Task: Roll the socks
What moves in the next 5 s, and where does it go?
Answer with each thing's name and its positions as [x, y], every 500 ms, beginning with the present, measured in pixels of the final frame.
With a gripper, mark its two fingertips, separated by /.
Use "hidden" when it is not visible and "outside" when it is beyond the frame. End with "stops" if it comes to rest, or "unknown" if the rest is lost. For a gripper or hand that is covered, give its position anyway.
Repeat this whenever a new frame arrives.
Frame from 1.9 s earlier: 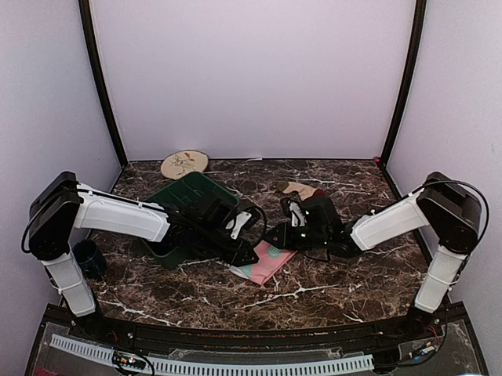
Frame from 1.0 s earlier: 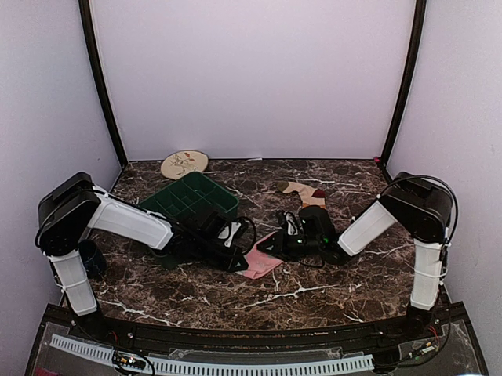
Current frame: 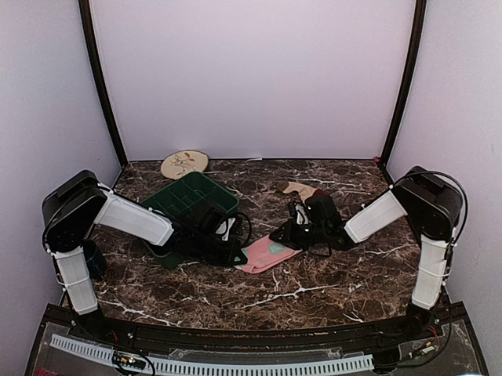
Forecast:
robot's left gripper: [245, 262]/[245, 262] [246, 264]/[246, 264] [250, 270]/[251, 270] [249, 271]/[251, 272] [247, 252]/[251, 253] [234, 235]/[241, 237] [215, 228]/[224, 230] [207, 238]/[216, 240] stops
robot's right gripper: [272, 236]/[275, 238] [267, 231]/[271, 232] [256, 229]/[260, 230] [253, 230]/[259, 230] [249, 220]/[258, 220] [244, 226]/[256, 222] [243, 250]/[256, 239] [247, 268]/[260, 251] [254, 278]/[266, 258] [255, 276]/[266, 256] [254, 272]/[260, 261]

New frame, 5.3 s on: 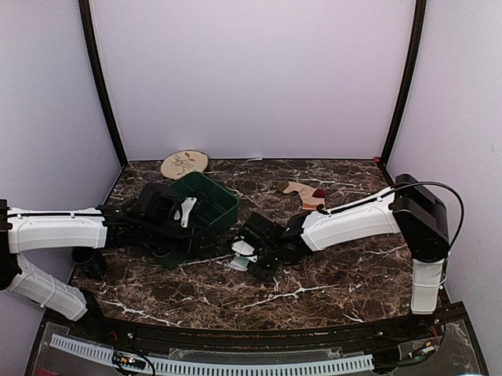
pink sock with mint patches: [260, 249] [258, 250] [255, 257] [255, 261] [256, 262] [257, 263] [258, 263] stops
robot's left gripper: [208, 243]/[217, 244] [209, 245]/[218, 248] [211, 247]/[219, 250] [217, 248]/[224, 252] [228, 264]/[233, 274] [233, 268]/[238, 279] [241, 271]/[243, 284] [239, 271]/[239, 283] [240, 269]/[240, 281] [241, 272]/[241, 285] [246, 271]/[246, 283]
robot's right gripper: [255, 270]/[258, 263] [255, 268]/[257, 263] [252, 274]/[253, 272] [248, 279]/[248, 279] [251, 280]/[251, 280] [253, 279]/[254, 279] [255, 279]/[255, 279] stops

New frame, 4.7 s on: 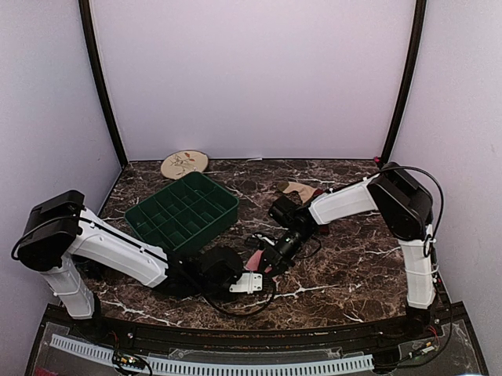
pink sock with mint patches: [260, 264] [262, 264] [266, 265] [269, 265] [272, 266] [273, 266] [274, 266] [275, 266] [273, 266] [270, 265] [267, 264]
robot's left gripper: [244, 270]/[244, 282] [248, 274]/[248, 285] [252, 277]/[252, 282] [254, 279]/[254, 283] [258, 285]/[258, 288] [258, 287]/[258, 290] [258, 286]/[258, 290] [258, 284]/[257, 290] [257, 283]/[257, 291] [258, 283]/[257, 291] [256, 277]/[256, 285]
robot's right gripper: [257, 280]/[257, 280] [259, 281]/[259, 281] [260, 281]/[262, 281] [259, 278]/[264, 280] [265, 276]/[272, 277] [271, 271]/[278, 272] [277, 265]/[283, 264] [286, 261]/[290, 260] [283, 260]/[286, 260] [272, 258]/[275, 257] [267, 258]/[271, 257]

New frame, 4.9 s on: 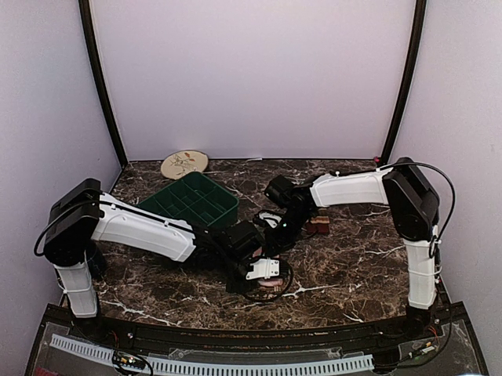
pink sock with mint patches: [267, 265] [264, 262] [264, 262] [266, 263] [267, 265] [267, 267] [268, 268] [268, 269] [267, 273] stops
robot's left gripper: [256, 277]/[256, 285] [249, 280]/[249, 288] [251, 278]/[251, 287] [255, 277]/[254, 286] [260, 278]/[260, 280] [257, 289]/[257, 291] [253, 294]/[253, 296] [253, 295]/[253, 296] [249, 297]/[249, 299] [252, 295]/[252, 297] [254, 297]/[254, 298]
robot's right gripper: [267, 258]/[271, 257] [267, 258]/[271, 257] [267, 258]/[270, 257] [267, 258]/[270, 257] [267, 258]/[270, 257] [266, 259]/[273, 256] [272, 261]/[281, 258] [272, 260]/[283, 258] [276, 250]/[291, 247] [303, 261]/[319, 257] [298, 285]/[313, 273]

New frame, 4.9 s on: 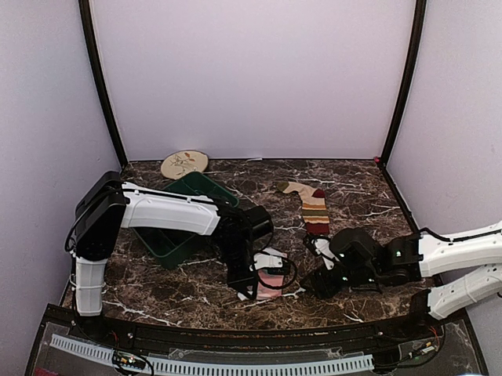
pink sock with mint patches: [268, 275] [270, 273] [270, 273] [270, 273] [270, 273] [271, 272] [272, 272] [273, 271] [276, 269] stops
robot's left gripper: [254, 297]/[254, 298] [257, 291]/[257, 292] [257, 294]/[257, 295] [257, 296]/[257, 297] [258, 295]/[258, 296] [258, 295]/[259, 296] [259, 295]/[259, 296] [259, 294]/[260, 296] [258, 285]/[259, 288] [253, 272]/[256, 276] [246, 262]/[249, 266]
robot's right gripper: [300, 283]/[315, 273] [284, 308]/[297, 289] [277, 318]/[286, 297] [275, 304]/[282, 280] [276, 301]/[281, 276] [276, 297]/[280, 273] [276, 295]/[278, 282] [278, 291]/[278, 290] [278, 290]/[278, 288] stops

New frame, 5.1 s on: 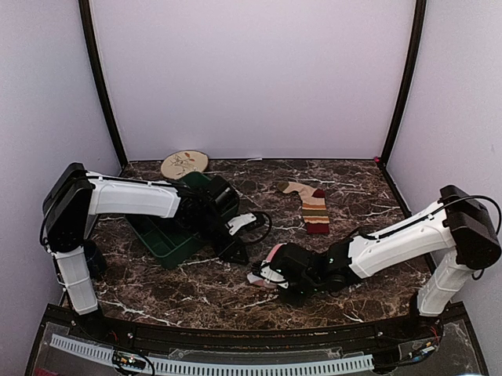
pink sock with mint patches: [277, 266] [276, 268] [277, 270] [279, 273] [280, 274] stops
robot's left gripper: [244, 259]/[247, 263] [239, 256]/[243, 261] [255, 270]/[258, 279] [257, 272]/[259, 285] [261, 278]/[260, 292] [264, 282]/[261, 297] [264, 284]/[262, 298] [268, 286]/[266, 295] [269, 290]/[268, 294] [267, 290]/[266, 293] [262, 290]/[261, 293]
robot's right gripper: [280, 287]/[281, 286] [280, 289]/[281, 288] [282, 292]/[283, 291] [283, 297]/[283, 296] [283, 297]/[283, 296] [282, 298]/[282, 298] [282, 299]/[282, 299] [282, 300]/[282, 300] [282, 299]/[287, 296] [285, 286]/[293, 282] [289, 280]/[294, 279]

